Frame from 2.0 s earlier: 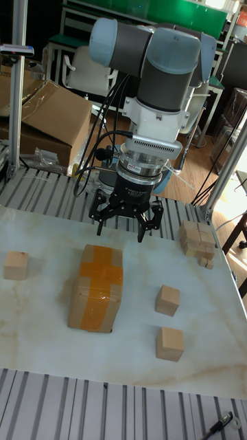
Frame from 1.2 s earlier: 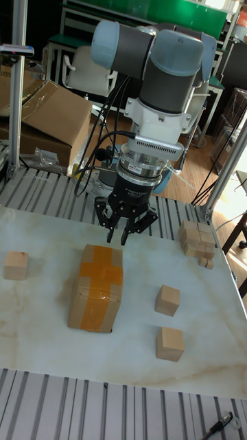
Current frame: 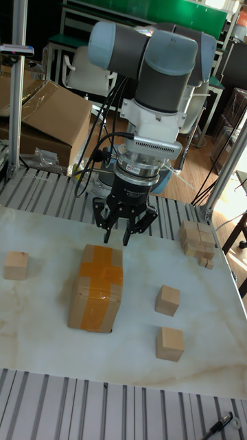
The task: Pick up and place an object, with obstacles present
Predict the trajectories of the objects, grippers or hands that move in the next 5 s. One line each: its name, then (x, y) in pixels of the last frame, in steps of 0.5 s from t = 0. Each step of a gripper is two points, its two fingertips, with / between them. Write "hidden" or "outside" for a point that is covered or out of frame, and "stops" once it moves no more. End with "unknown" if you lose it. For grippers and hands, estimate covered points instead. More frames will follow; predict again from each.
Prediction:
black two-finger gripper: (106, 242)/(125, 245) (112, 249)/(135, 251) (119, 257)/(144, 258) (128, 267)/(155, 269) (142, 289)/(170, 291) (149, 304)/(179, 307) (155, 319)/(188, 323) (161, 332)/(198, 337) (160, 338)/(195, 343) (159, 343)/(191, 346) (159, 347)/(185, 349)

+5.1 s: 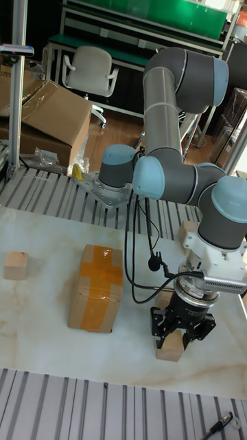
wooden cube: (170, 344) (172, 338) (181, 323) (178, 305) (166, 287) (152, 272) (134, 262) (112, 252) (91, 246) (76, 249) (61, 253)
black two-finger gripper: (159, 348)/(184, 350) (161, 341)/(187, 342) (169, 325)/(196, 326) (165, 307)/(193, 308) (154, 289)/(182, 291) (140, 273)/(168, 276) (121, 262)/(149, 265) (99, 253)/(127, 255) (77, 246)/(106, 249) (62, 251)/(91, 253) (46, 256)/(76, 257)

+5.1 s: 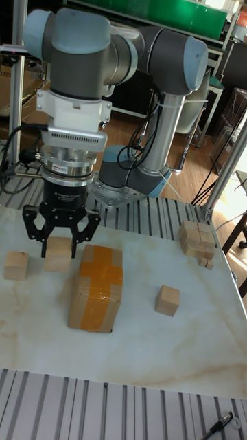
wooden cube: (58, 254) (54, 254) (39, 264) (21, 278) (15, 285) (11, 288) (7, 292) (8, 295) (9, 299) (10, 302) (10, 302)
black two-finger gripper: (43, 257)/(73, 257) (39, 257)/(69, 258) (24, 266)/(53, 267) (7, 280)/(36, 281) (1, 287)/(29, 288) (0, 290)/(25, 291) (0, 293)/(21, 295) (0, 296)/(22, 297) (0, 296)/(24, 296) (6, 284)/(35, 284) (23, 274)/(45, 274)

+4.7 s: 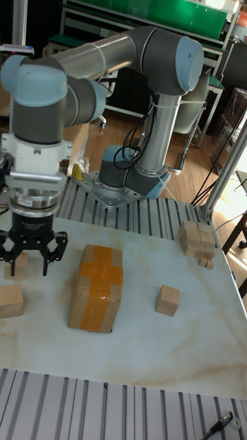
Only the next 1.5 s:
black two-finger gripper: (12, 275)/(44, 275) (29, 274)/(45, 274) (43, 273)/(46, 273) (68, 267)/(72, 267)

